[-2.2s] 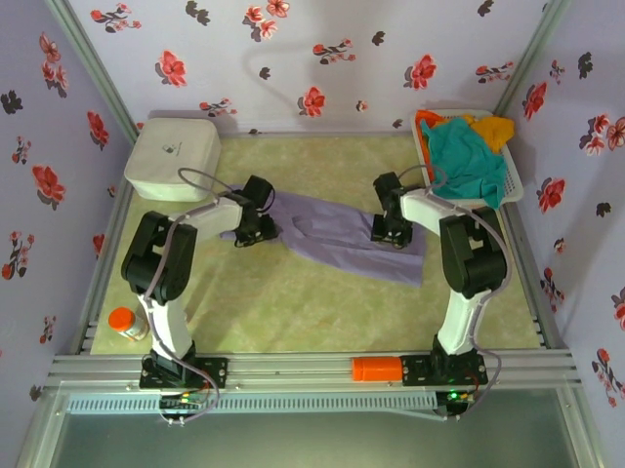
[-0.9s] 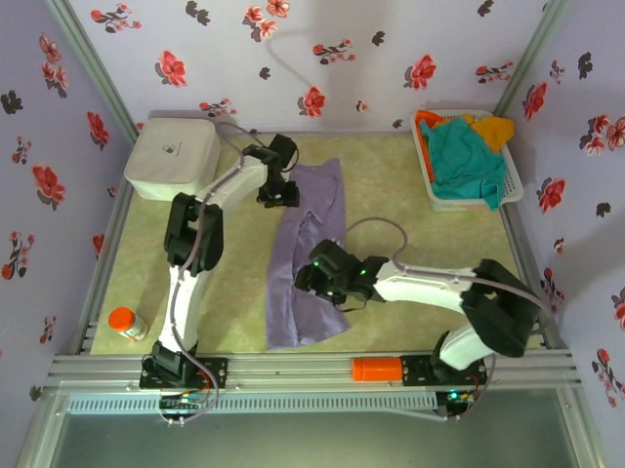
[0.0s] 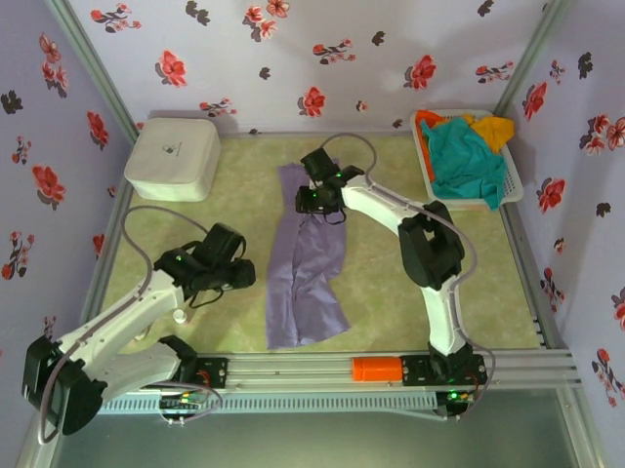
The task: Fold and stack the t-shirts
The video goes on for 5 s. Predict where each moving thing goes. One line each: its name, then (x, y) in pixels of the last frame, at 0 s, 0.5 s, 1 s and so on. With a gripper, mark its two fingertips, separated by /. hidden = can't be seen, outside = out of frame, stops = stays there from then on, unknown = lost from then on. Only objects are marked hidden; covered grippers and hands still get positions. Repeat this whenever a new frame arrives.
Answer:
purple t-shirt: (307, 259) (309, 254) (325, 237) (325, 236) (325, 236) (324, 235) (335, 232) (340, 233) stops
robot's left gripper: (235, 276)/(249, 274) (244, 296)/(258, 294) (259, 306)/(276, 304) (248, 292)/(268, 289) (258, 285)/(277, 284) (266, 288)/(280, 287) (298, 290)/(307, 289) (325, 305)/(337, 303) (302, 316)/(317, 312) (298, 314)/(311, 311) (301, 313)/(309, 312)
robot's right gripper: (302, 207)/(313, 207) (304, 206)/(314, 206) (325, 184)/(344, 183) (325, 191)/(353, 187) (347, 251)/(380, 257) (374, 256)/(404, 270) (371, 262)/(400, 275) (377, 269)/(406, 282) (385, 296)/(404, 306) (378, 307)/(388, 313) (375, 308)/(383, 313)

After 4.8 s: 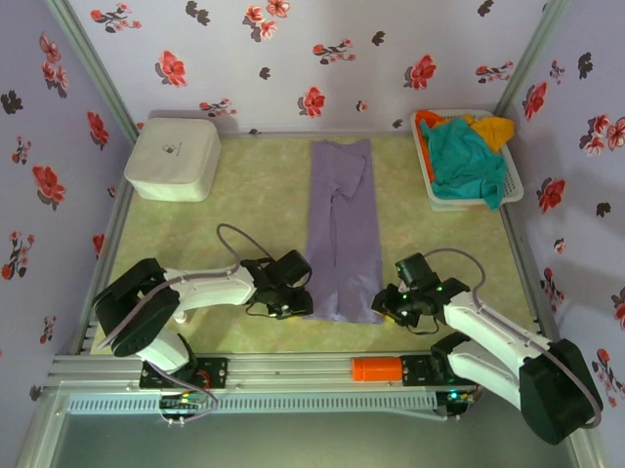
purple t-shirt: (343, 234) (344, 238) (346, 241) (348, 245) (346, 227) (343, 214) stops
robot's left gripper: (299, 314)/(309, 312) (305, 312)/(308, 312) (317, 307)/(318, 307) (314, 321)/(314, 321) (308, 276)/(308, 276) (310, 245)/(310, 245) (313, 225)/(313, 225) (312, 219)/(312, 219) (301, 214)/(313, 210) (286, 236)/(299, 232) (291, 273)/(302, 268)
robot's right gripper: (375, 308)/(384, 314) (376, 308)/(381, 312) (381, 316)/(381, 316) (390, 319)/(390, 319) (389, 278)/(389, 278) (383, 243)/(383, 243) (379, 220)/(379, 220) (372, 215)/(372, 215) (363, 206)/(380, 217) (373, 223)/(393, 237) (377, 260)/(392, 267)

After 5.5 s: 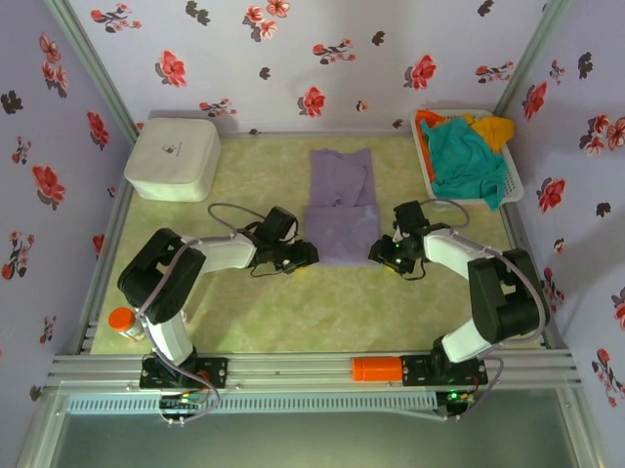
purple t-shirt: (342, 210) (342, 210) (342, 209) (339, 207) (339, 207) (339, 207) (339, 207) (337, 227) (338, 250) (336, 244) (335, 244)
robot's left gripper: (307, 265)/(317, 261) (305, 263)/(316, 258) (297, 265)/(310, 260) (300, 264)/(314, 260) (297, 258)/(311, 255) (298, 260)/(309, 258) (306, 256)/(308, 256) (311, 280)/(312, 280) (310, 296)/(310, 296) (297, 271)/(298, 271) (291, 265)/(292, 265)
robot's right gripper: (373, 259)/(385, 265) (375, 261)/(383, 265) (375, 260)/(376, 261) (373, 258)/(373, 258) (373, 255)/(373, 255) (373, 255)/(373, 255) (373, 255)/(373, 255) (382, 275)/(382, 275) (392, 291)/(392, 291) (388, 262)/(388, 262) (384, 256)/(384, 256)

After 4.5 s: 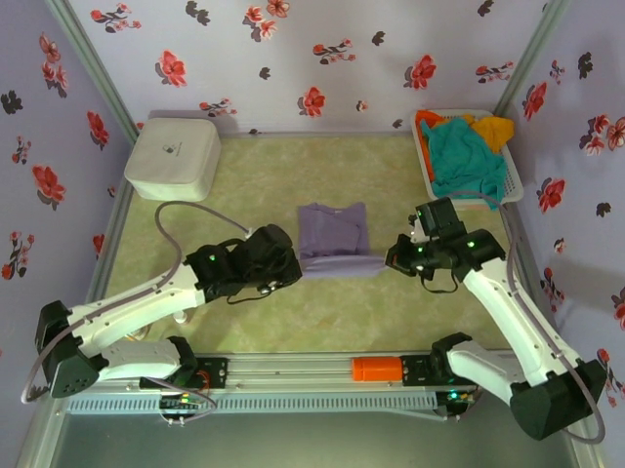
robot's left gripper: (297, 271)/(297, 271) (291, 265)/(292, 265) (292, 264)/(292, 264) (295, 252)/(295, 252) (295, 237)/(295, 237) (297, 231)/(297, 231) (287, 220)/(298, 215) (301, 227)/(312, 222) (296, 218)/(310, 216) (294, 221)/(307, 220) (299, 222)/(309, 220)
robot's right gripper: (388, 262)/(388, 262) (384, 256)/(384, 256) (382, 254)/(382, 254) (381, 240)/(381, 240) (377, 227)/(377, 227) (375, 220)/(375, 220) (363, 202)/(383, 214) (366, 205)/(387, 219) (366, 210)/(384, 218) (366, 214)/(380, 220) (369, 216)/(373, 218)

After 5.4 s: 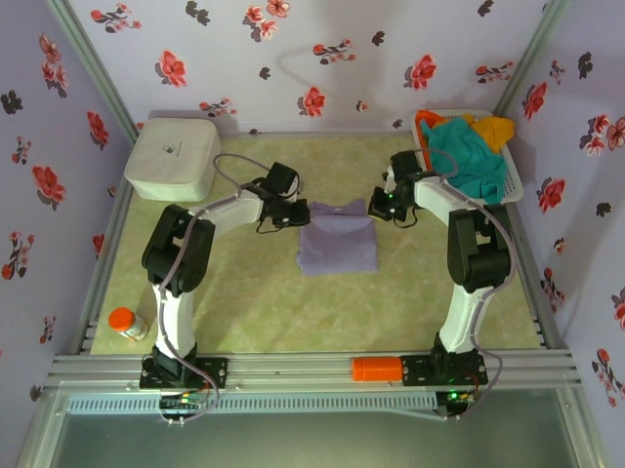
purple t-shirt: (338, 239) (337, 239) (340, 239) (339, 234) (337, 228) stops
robot's left gripper: (304, 220)/(307, 220) (303, 215)/(303, 215) (304, 230)/(304, 230) (301, 217)/(301, 217) (298, 208)/(298, 208) (301, 199)/(301, 199) (302, 197)/(302, 197) (289, 190)/(300, 186) (305, 204)/(317, 200) (317, 237)/(327, 232) (303, 245)/(313, 239)
robot's right gripper: (371, 214)/(371, 214) (373, 209)/(373, 209) (385, 221)/(385, 221) (382, 206)/(382, 206) (377, 195)/(377, 195) (378, 190)/(378, 190) (374, 188)/(374, 188) (359, 175)/(381, 186) (352, 190)/(373, 205) (341, 217)/(358, 234) (343, 227)/(360, 244)

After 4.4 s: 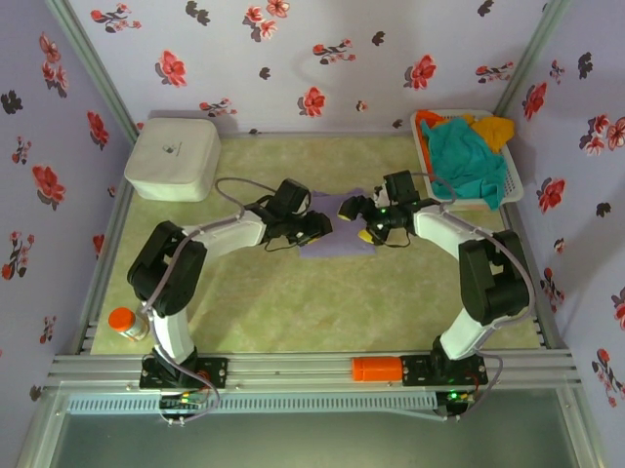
purple t-shirt: (336, 224) (335, 225) (335, 225) (335, 225) (335, 225) (335, 225) (336, 226) (329, 228) (310, 232) (265, 238) (215, 247)
robot's left gripper: (319, 236)/(329, 230) (305, 245)/(314, 240) (282, 209)/(304, 203) (289, 225)/(308, 222) (301, 228)/(317, 225) (293, 218)/(311, 214) (297, 224)/(314, 221) (303, 227)/(315, 225) (290, 230)/(290, 230) (226, 233)/(226, 233) (184, 242)/(185, 242)
robot's right gripper: (341, 216)/(358, 233) (343, 228)/(360, 244) (346, 208)/(365, 223) (361, 220)/(382, 233) (364, 232)/(386, 245) (365, 235)/(386, 249) (365, 239)/(387, 252) (365, 241)/(387, 255) (366, 244)/(387, 257) (366, 250)/(388, 264) (367, 256)/(388, 269)

